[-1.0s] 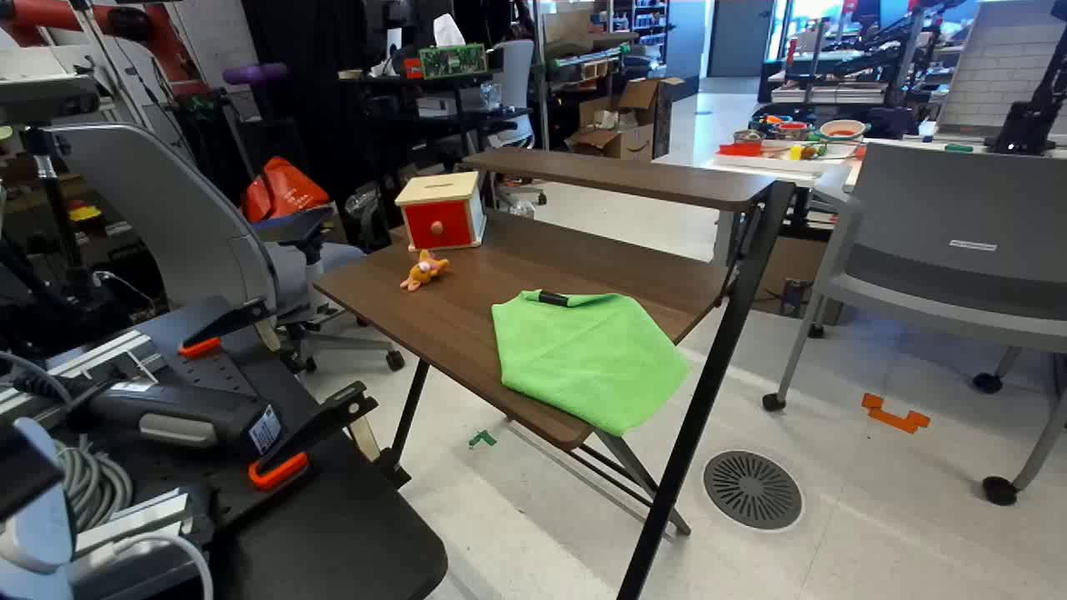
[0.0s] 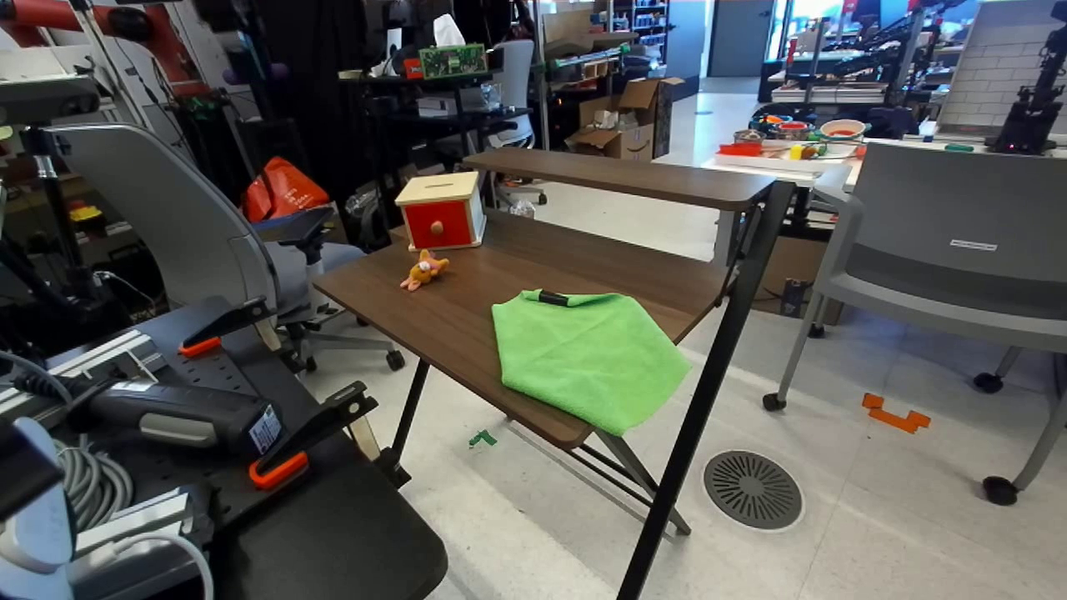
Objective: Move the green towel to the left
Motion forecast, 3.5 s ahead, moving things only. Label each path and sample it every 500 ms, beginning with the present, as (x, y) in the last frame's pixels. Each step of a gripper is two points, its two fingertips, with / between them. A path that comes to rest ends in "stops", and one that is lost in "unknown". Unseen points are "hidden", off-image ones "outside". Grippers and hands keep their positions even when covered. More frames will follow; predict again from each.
green towel: (589, 357) (589, 357) (589, 357) (589, 357) (589, 357) (586, 352) (577, 339) (555, 304)
gripper: (253, 79)/(267, 81) (428, 163)/(430, 141) (433, 154)/(436, 132) (522, 241)/(529, 213) (545, 332)/(554, 301) (557, 368)/(569, 334) (546, 363)/(558, 330) (530, 331)/(540, 302)

